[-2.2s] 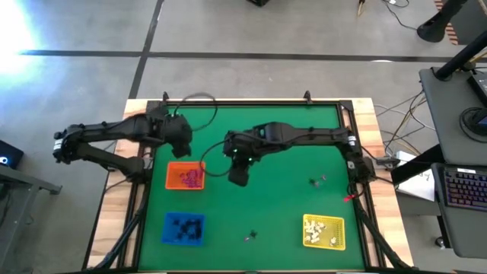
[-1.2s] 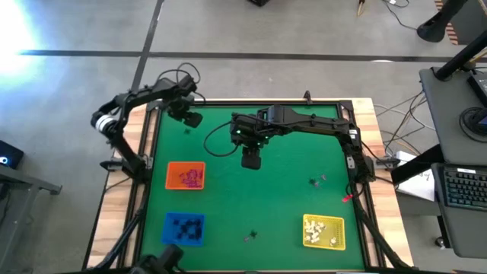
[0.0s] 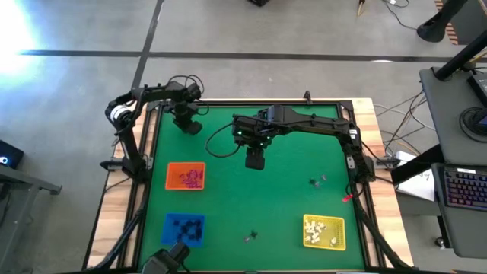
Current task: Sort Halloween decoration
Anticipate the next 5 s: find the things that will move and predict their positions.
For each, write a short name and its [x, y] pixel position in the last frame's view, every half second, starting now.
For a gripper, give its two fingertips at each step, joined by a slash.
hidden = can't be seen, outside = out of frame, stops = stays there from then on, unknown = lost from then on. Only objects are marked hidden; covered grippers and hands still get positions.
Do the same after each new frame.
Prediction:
robot's left gripper: [185, 133]/[185, 134] [181, 132]/[181, 132] [186, 117]/[186, 117] [185, 123]/[188, 127] [182, 124]/[186, 128] [183, 126]/[184, 127] [179, 130]/[179, 130] [186, 142]/[186, 142] [175, 180]/[175, 180] [176, 211]/[176, 211] [182, 217]/[182, 217]
robot's right gripper: [251, 153]/[252, 147] [251, 149]/[252, 143] [252, 147]/[253, 140] [256, 148]/[257, 141] [256, 148]/[257, 141] [256, 148]/[257, 141] [257, 148]/[257, 141] [264, 148]/[265, 143] [263, 155]/[266, 150] [259, 161]/[262, 156] [260, 170]/[263, 167]

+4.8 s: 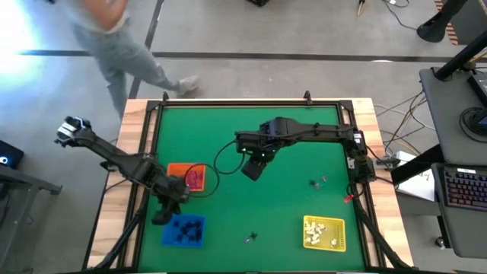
robot's left gripper: [178, 214]/[178, 214] [181, 220]/[180, 222] [175, 222]/[174, 225] [170, 216]/[168, 220] [171, 213]/[169, 216] stops
robot's right gripper: [257, 163]/[260, 159] [267, 182]/[271, 177] [279, 181]/[284, 175] [299, 178]/[306, 176] [308, 183]/[315, 183] [314, 187]/[321, 186] [317, 186]/[321, 186] [319, 186]/[319, 186] stops

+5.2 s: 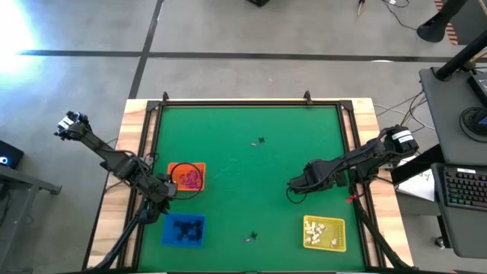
robot's left gripper: [168, 210]/[167, 214] [168, 210]/[167, 214] [168, 210]/[167, 214] [168, 210]/[167, 214] [170, 204]/[169, 208] [174, 195]/[174, 199] [173, 193]/[172, 197] [172, 193]/[172, 197] [172, 193]/[172, 196] [172, 192]/[172, 195] [175, 187]/[175, 191]
robot's right gripper: [321, 186]/[323, 185] [321, 187]/[324, 186] [320, 188]/[321, 188] [305, 186]/[305, 186] [253, 175]/[253, 174] [217, 174]/[217, 174] [195, 178]/[195, 178] [195, 175]/[197, 173] [221, 162]/[224, 158] [243, 145]/[245, 141] [257, 145]/[258, 141]

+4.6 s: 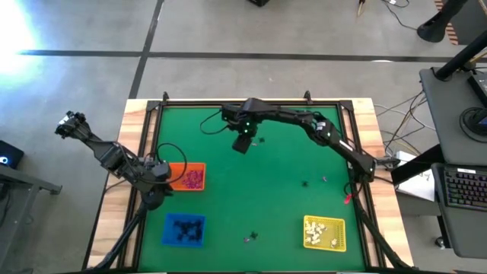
small purple decoration: [253, 145] hidden hidden hidden hidden hidden hidden hidden [196, 174] stops
robot's left gripper: [172, 192]/[172, 195] [175, 187]/[175, 190] [175, 187]/[175, 190] [174, 186]/[174, 190] [173, 185]/[173, 189] [173, 185]/[173, 189] [173, 185]/[173, 189] [173, 185]/[174, 190] [183, 191]/[183, 199] [190, 196]/[189, 204] [208, 212]/[207, 220]
robot's right gripper: [245, 143]/[247, 139] [258, 146]/[259, 143] [259, 145]/[259, 145] [250, 144]/[250, 143] [216, 159]/[216, 158] [195, 166]/[195, 166] [195, 175]/[195, 175] [193, 178]/[196, 175] [226, 198]/[229, 194] [254, 199]/[258, 194] [260, 191]/[264, 185]

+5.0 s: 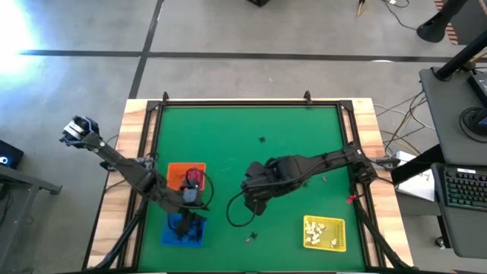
small purple decoration: [247, 240] [247, 240] [247, 240] hidden hidden hidden hidden hidden hidden hidden [180, 180]
robot's left gripper: [208, 212]/[207, 220] [227, 225]/[226, 234] [242, 236]/[242, 243] [244, 236]/[245, 242] [246, 236]/[246, 240] [245, 239]/[245, 239] [233, 230]/[233, 230] [205, 206]/[205, 206] [185, 180]/[185, 180] [180, 176]/[181, 178] [182, 175]/[183, 179]
robot's right gripper: [260, 191]/[264, 185] [265, 176]/[269, 170] [267, 178]/[269, 171] [271, 177]/[274, 170] [274, 178]/[276, 171] [274, 178]/[276, 171] [274, 178]/[276, 171] [274, 178]/[276, 171] [271, 181]/[274, 174] [260, 197]/[263, 190] [255, 226]/[257, 219]

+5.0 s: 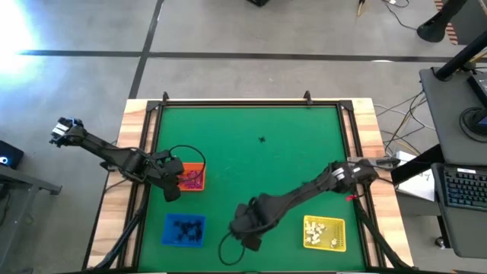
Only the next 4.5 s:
robot's right gripper: [255, 226]/[257, 219] [251, 239]/[253, 233] [253, 241]/[256, 235] [256, 234]/[257, 232] [246, 235]/[246, 235] [214, 235]/[214, 235] [193, 224]/[193, 224] [190, 225]/[191, 223] [190, 220]/[194, 215] [253, 187]/[258, 182]

